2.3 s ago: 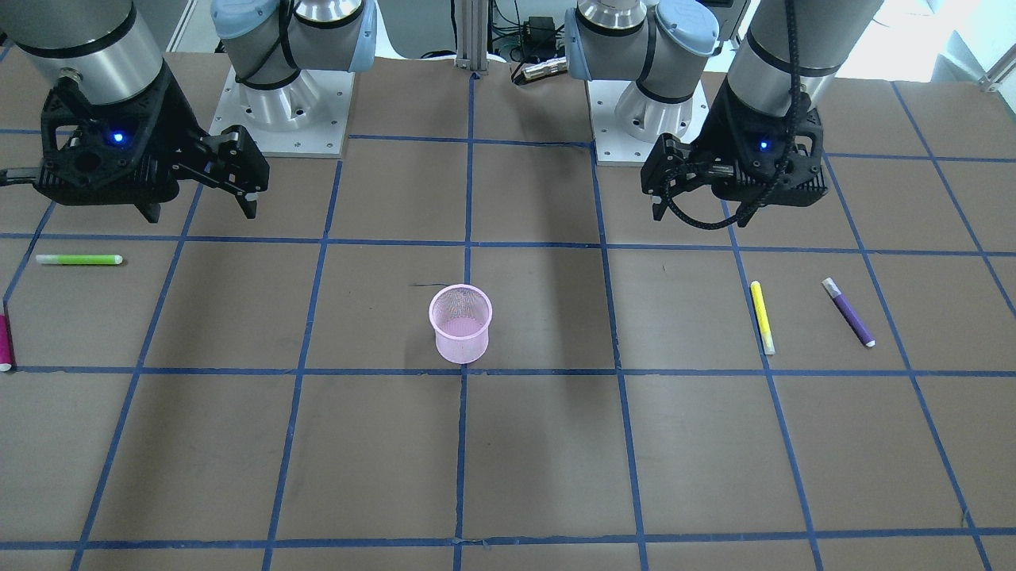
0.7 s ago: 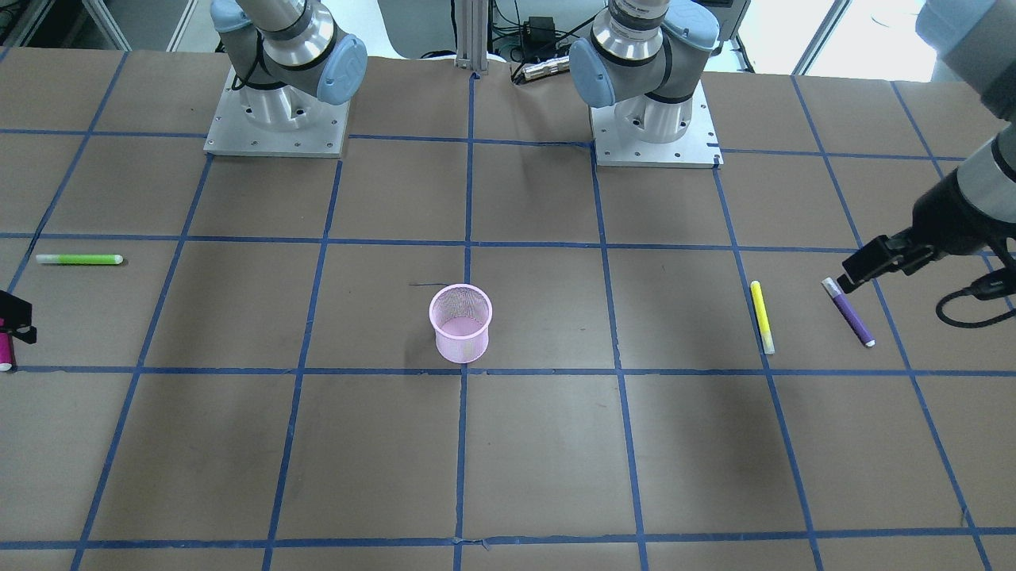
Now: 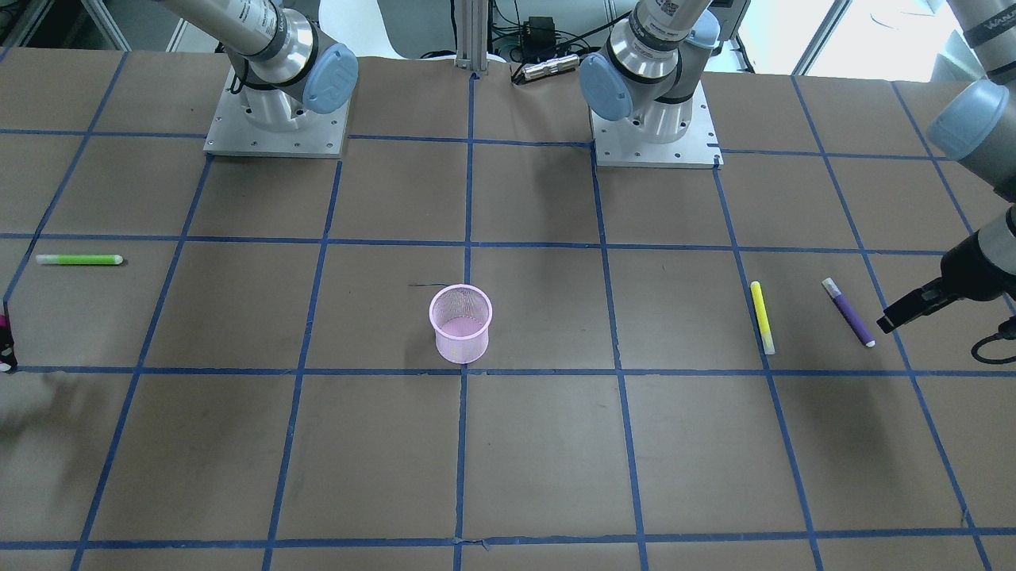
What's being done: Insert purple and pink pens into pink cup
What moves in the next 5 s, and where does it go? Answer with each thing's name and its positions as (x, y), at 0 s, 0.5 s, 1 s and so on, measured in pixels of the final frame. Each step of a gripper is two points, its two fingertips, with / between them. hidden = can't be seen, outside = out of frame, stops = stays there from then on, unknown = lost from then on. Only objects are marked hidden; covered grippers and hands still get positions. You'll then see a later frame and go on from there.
pink pen: (3, 339) (3, 339) (3, 339) hidden hidden (368, 349) (461, 326) stops
purple pen: (848, 312) (848, 312) (848, 312) (848, 312) (849, 312) (854, 311) (877, 310) (863, 310) (783, 311) (700, 311) (615, 308)
robot's left gripper: (925, 309)/(880, 328) (907, 318)/(867, 337) (891, 327)/(854, 344) (879, 331)/(850, 345) (871, 335)/(854, 343) (876, 335)/(869, 339) (909, 340)/(901, 343) (904, 337)/(894, 341) (833, 335)/(822, 340) (728, 335)/(718, 340) (621, 324)/(612, 331)
robot's right gripper: (7, 363)/outside (16, 351)/outside (2, 355)/outside outside (173, 367)/(160, 374) (397, 364)/(385, 372) (481, 338)/(469, 345) (486, 330)/(474, 337) (492, 327)/(467, 341) (436, 313)/(370, 342) (267, 258)/(181, 281)

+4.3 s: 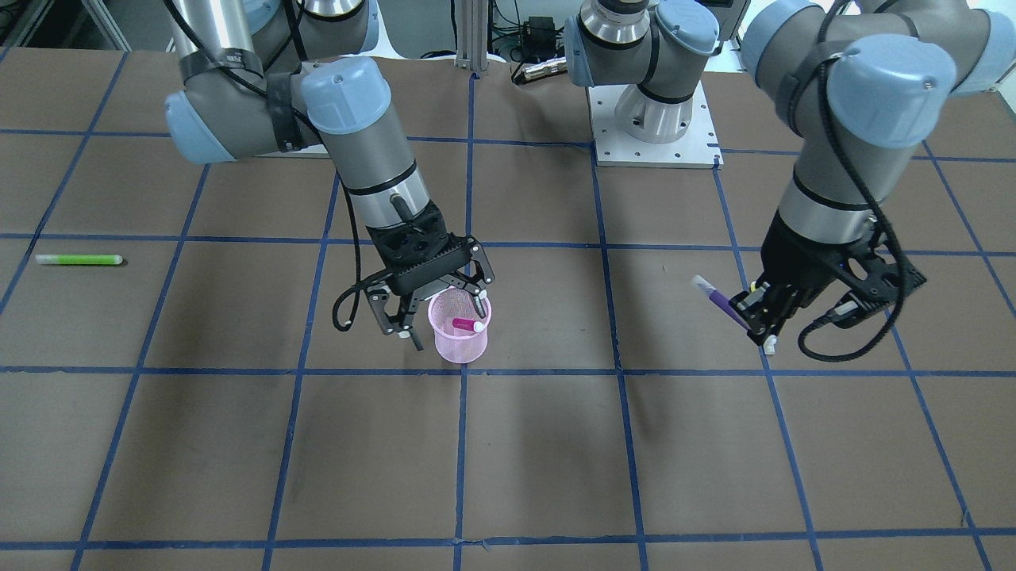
purple pen: (732, 312) (646, 309) (561, 305) (498, 304) (486, 306) (478, 310) (473, 315) stops
robot's left gripper: (768, 335)/(757, 340) (661, 333)/(652, 339) (566, 308)/(556, 315) (526, 317)/(519, 325) (515, 321)/(507, 329) (505, 313)/(497, 320) (498, 309)/(488, 320) (505, 286)/(462, 322) (553, 296)/(495, 326) (660, 279)/(593, 294) (740, 219)/(667, 224)
robot's right gripper: (478, 318)/(425, 345) (315, 286)/(235, 311) (205, 230)/(108, 245) (226, 209)/(136, 221) (281, 201)/(203, 208) (293, 200)/(218, 205) (292, 200)/(217, 205) (277, 201)/(200, 205) (266, 198)/(188, 195) (255, 198)/(175, 193) (255, 200)/(175, 194)

